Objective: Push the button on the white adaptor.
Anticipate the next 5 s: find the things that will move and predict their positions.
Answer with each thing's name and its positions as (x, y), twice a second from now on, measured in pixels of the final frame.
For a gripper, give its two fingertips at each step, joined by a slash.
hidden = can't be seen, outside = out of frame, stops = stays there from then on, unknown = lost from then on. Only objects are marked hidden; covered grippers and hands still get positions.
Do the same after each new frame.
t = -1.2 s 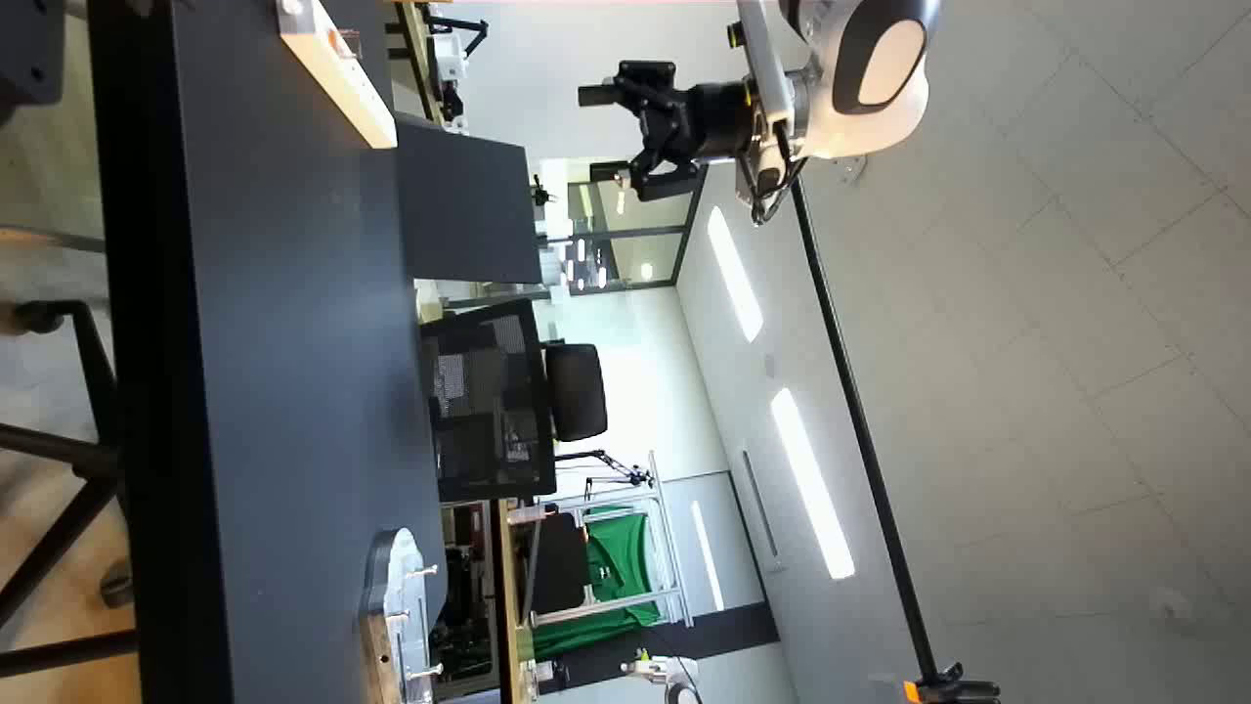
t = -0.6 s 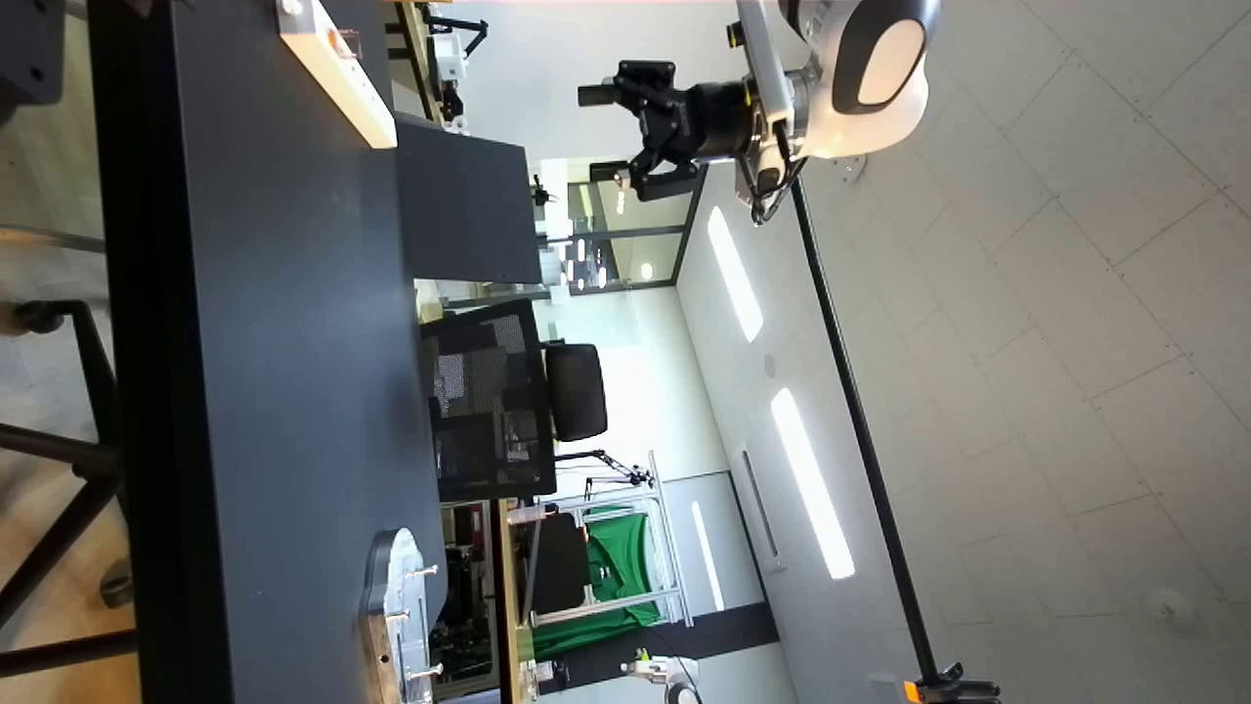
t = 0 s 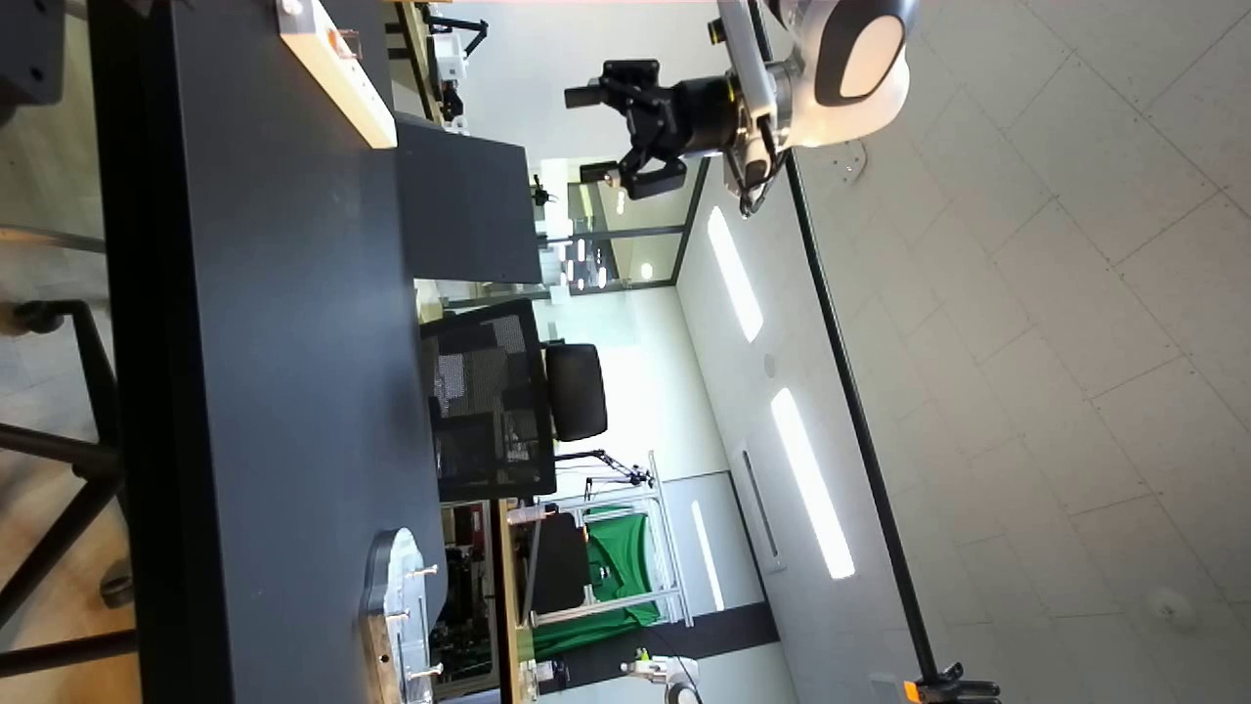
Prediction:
black two-finger gripper: (567, 98)/(581, 174) (489, 54)/(510, 117) (407, 0)/(428, 35) outside outside (335, 0)/(339, 4) (340, 7)/(344, 15) (338, 22)/(342, 32) (332, 34)/(336, 42) (330, 42)/(333, 49) (334, 50)/(337, 58)

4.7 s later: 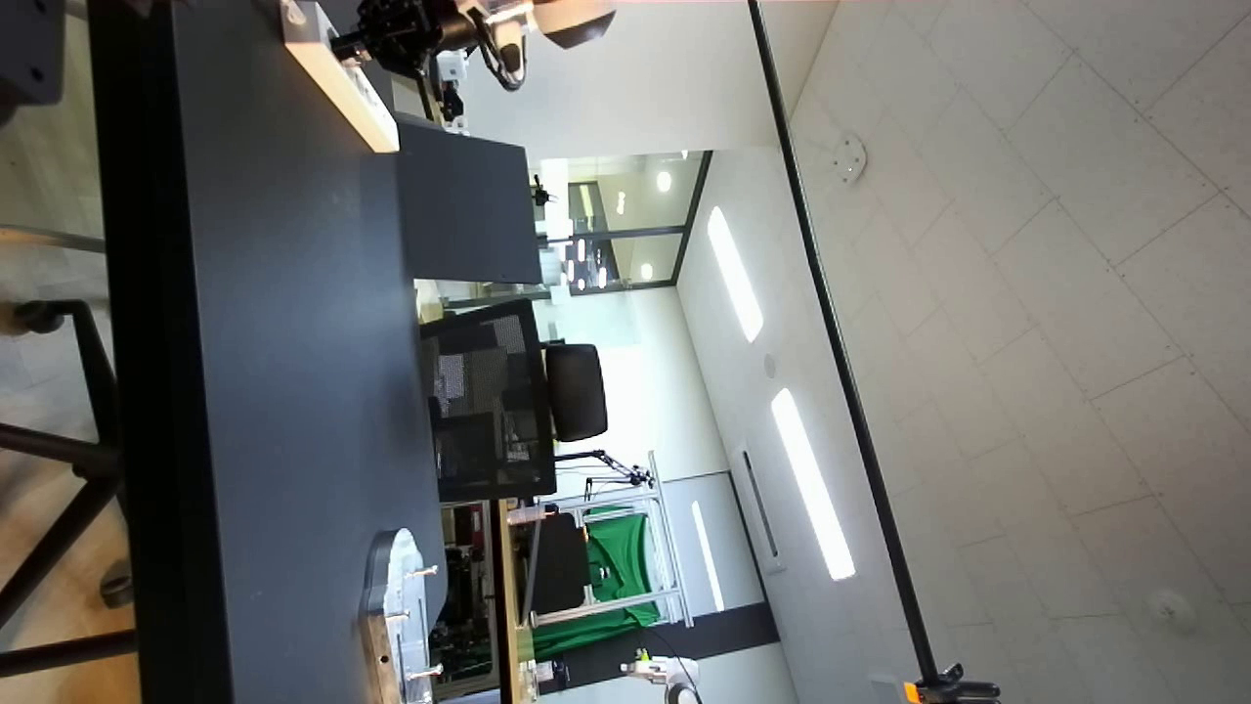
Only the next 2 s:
black two-finger gripper: (330, 45)/(334, 53) (337, 54)/(339, 61) (349, 56)/(349, 62) (384, 45)/(384, 53) (419, 24)/(418, 44)

